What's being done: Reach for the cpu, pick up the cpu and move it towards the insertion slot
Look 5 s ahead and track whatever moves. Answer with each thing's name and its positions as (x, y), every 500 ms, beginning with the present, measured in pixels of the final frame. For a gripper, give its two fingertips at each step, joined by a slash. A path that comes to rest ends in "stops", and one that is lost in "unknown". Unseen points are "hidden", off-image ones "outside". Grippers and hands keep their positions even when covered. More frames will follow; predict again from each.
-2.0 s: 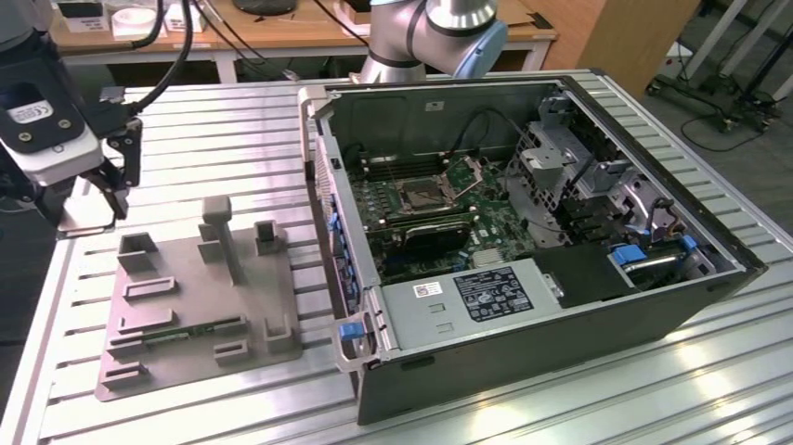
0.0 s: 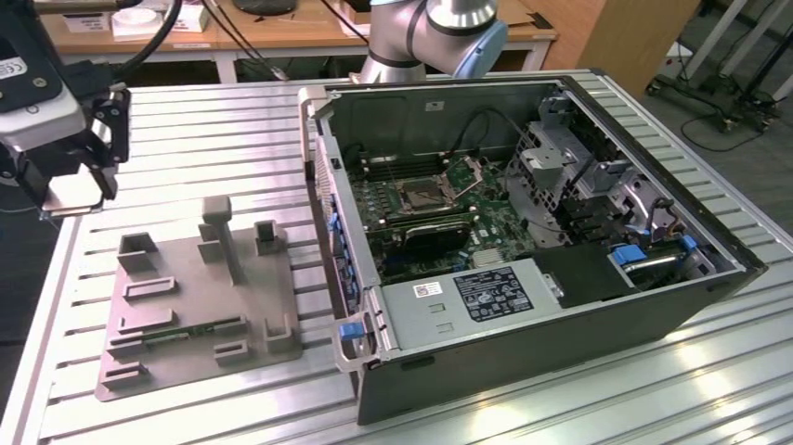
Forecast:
silver square CPU: (72, 194) (70, 190) (67, 186) (66, 183) (63, 180) (61, 176) (57, 172) (53, 168) stops
gripper: (159, 250)/(108, 256) (158, 246)/(106, 253) (157, 243)/(105, 250) (156, 241)/(104, 247) (155, 238)/(102, 244) (153, 234)/(101, 241) (152, 231)/(99, 237) stops

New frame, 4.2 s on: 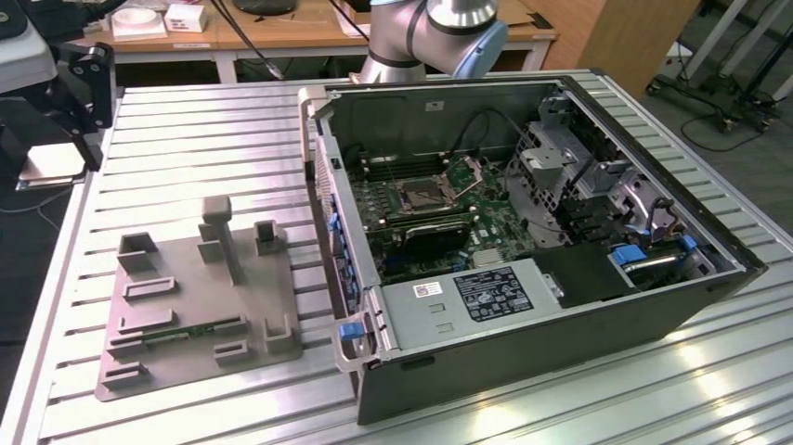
silver square CPU: (52, 166) (55, 165) (58, 165) (60, 165) (63, 164) (66, 164) (69, 163) (72, 163) (75, 162) stops
gripper: (150, 226)/(96, 232) (150, 226)/(96, 232) (151, 225)/(97, 232) (156, 225)/(102, 231) (159, 225)/(105, 231) (161, 224)/(107, 231) (163, 224)/(109, 231) (165, 224)/(112, 230) (167, 223)/(114, 230) stops

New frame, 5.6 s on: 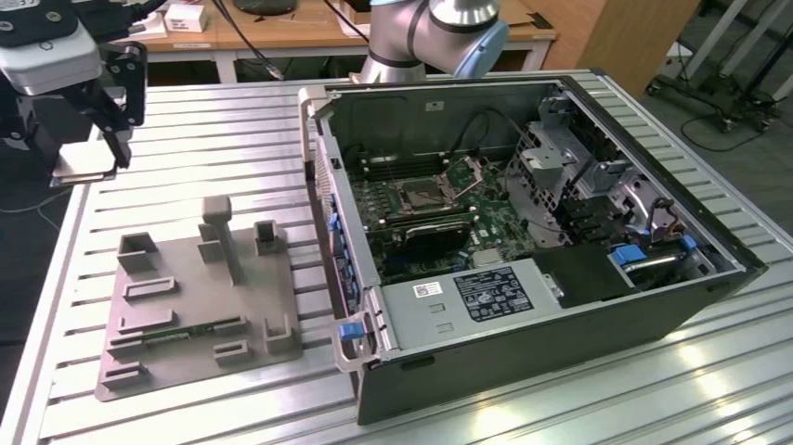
silver square CPU: (85, 162) (88, 161) (91, 161) (94, 161) (97, 161) (99, 160) (102, 159) (104, 159) (108, 159) (111, 158) (115, 158)
gripper: (175, 222)/(123, 229) (178, 222)/(126, 229) (181, 222)/(128, 228) (183, 222)/(131, 228) (185, 221)/(133, 228) (187, 221)/(135, 227) (189, 221)/(137, 227) (191, 221)/(140, 227) (194, 220)/(143, 226) stops

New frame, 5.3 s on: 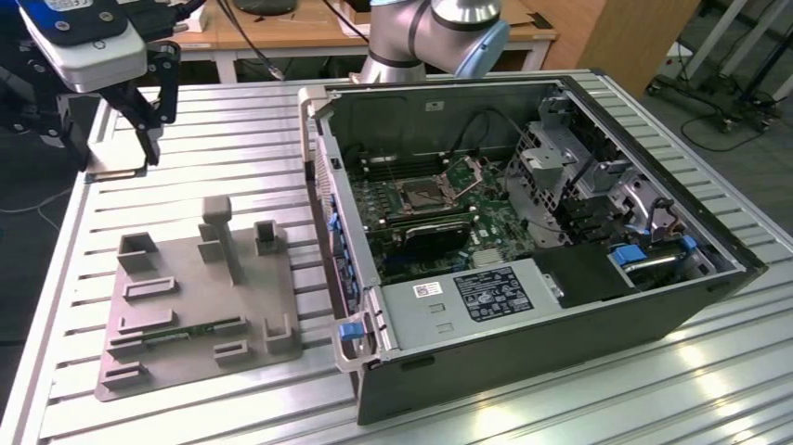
silver square CPU: (116, 158) (119, 157) (121, 157) (124, 157) (128, 157) (131, 157) (133, 156) (136, 156) (139, 156) (143, 156) (147, 155)
gripper: (201, 219)/(150, 225) (204, 219)/(153, 225) (206, 219)/(155, 225) (208, 218)/(158, 225) (211, 218)/(160, 224) (213, 218)/(163, 224) (216, 217)/(166, 224) (219, 217)/(169, 223) (221, 217)/(171, 223) stops

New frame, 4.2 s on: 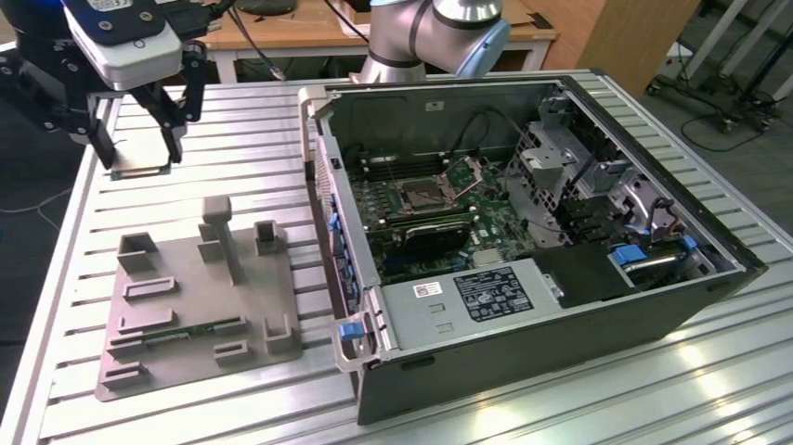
silver square CPU: (140, 156) (144, 155) (149, 155) (153, 155) (157, 154) (161, 154) (165, 153) (169, 153) (173, 152) stops
gripper: (222, 217)/(171, 223) (224, 217)/(174, 223) (228, 216)/(179, 222) (233, 215)/(183, 221) (236, 215)/(187, 221) (239, 215)/(190, 221) (242, 214)/(194, 220) (246, 214)/(197, 220) (248, 214)/(200, 219) stops

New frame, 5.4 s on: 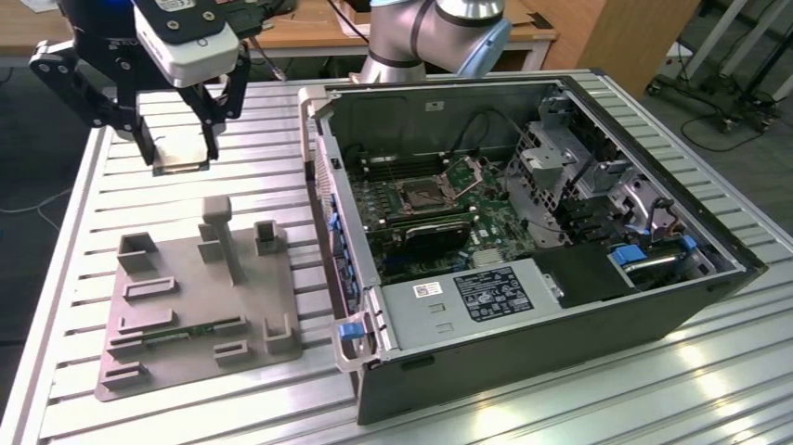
silver square CPU: (180, 152) (182, 152) (184, 152) (186, 152) (189, 151) (191, 151) (195, 151) (197, 151) (200, 151) stops
gripper: (255, 213)/(207, 219) (257, 212)/(209, 218) (258, 212)/(210, 218) (260, 212)/(212, 218) (261, 212)/(213, 218) (264, 212)/(216, 217) (267, 211)/(219, 217) (269, 211)/(221, 217) (272, 211)/(225, 216) stops

